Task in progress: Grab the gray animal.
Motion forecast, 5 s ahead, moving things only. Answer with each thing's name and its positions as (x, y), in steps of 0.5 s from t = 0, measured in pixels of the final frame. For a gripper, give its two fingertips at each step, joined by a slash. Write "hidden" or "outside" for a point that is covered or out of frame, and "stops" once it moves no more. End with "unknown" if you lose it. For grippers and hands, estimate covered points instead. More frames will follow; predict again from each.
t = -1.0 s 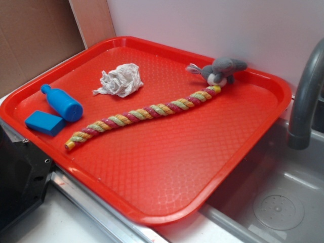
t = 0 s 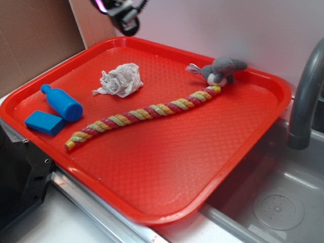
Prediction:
gray plush bunny: (221, 71) (221, 71) (221, 71) (221, 71) (227, 71) (227, 70) (227, 70) (228, 70) (232, 70) (233, 71) (230, 72)
black robot gripper: (131, 34)/(126, 23) (150, 40)/(143, 28) (182, 61)/(173, 42) (208, 80)/(196, 57) (243, 104)/(226, 74) (227, 94)/(214, 67) (211, 84)/(201, 60) (227, 90)/(217, 65) (236, 104)/(226, 76) (232, 96)/(228, 81) (225, 90)/(222, 79)

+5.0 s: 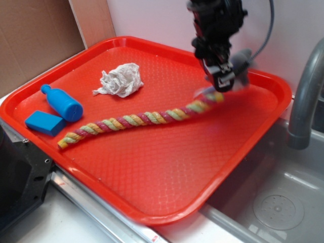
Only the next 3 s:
gray plush bunny: (230, 72) (243, 82) (256, 91) (256, 91) (253, 91) (251, 90) (207, 96)
multicolored twisted rope: (141, 119) (141, 119) (141, 118) (141, 118) (141, 118) (141, 118) (127, 128)
black robot gripper: (225, 90)/(222, 79) (224, 85)/(224, 68) (223, 80)/(226, 57) (246, 105)/(247, 79) (246, 121)/(250, 93) (248, 121)/(250, 101) (219, 118)/(221, 103)

